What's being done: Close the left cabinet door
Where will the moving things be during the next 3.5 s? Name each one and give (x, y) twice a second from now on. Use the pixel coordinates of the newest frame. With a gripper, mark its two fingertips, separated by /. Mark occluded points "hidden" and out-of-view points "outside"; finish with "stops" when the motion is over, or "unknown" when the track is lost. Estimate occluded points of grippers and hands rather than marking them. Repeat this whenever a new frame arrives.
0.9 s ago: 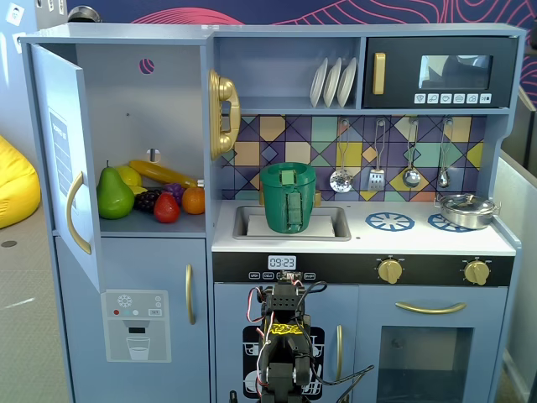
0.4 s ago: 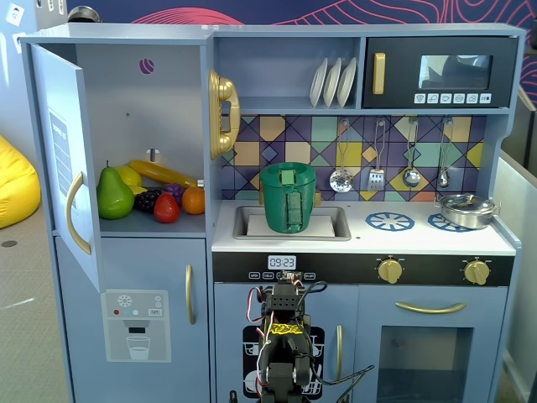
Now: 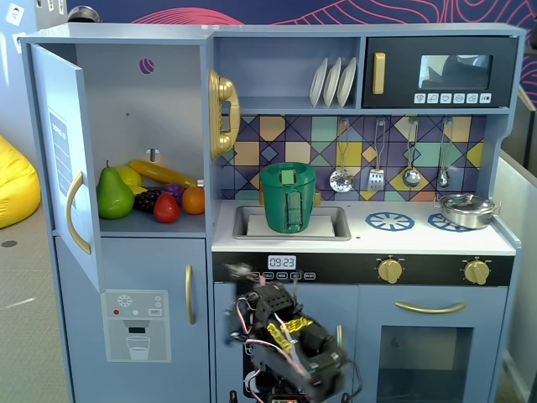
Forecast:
blue cabinet door with shopping list: (67, 161) (67, 161) (67, 161) (67, 161) (92, 155) (106, 150) (114, 145) (121, 140)
gripper: (266, 365)/(266, 365) (124, 333)/(124, 333) (51, 321)/(51, 321) (14, 298)/(14, 298) (51, 275)/(50, 276) (137, 221)/(137, 221) (163, 235)/(163, 235) (271, 321)/(270, 321)

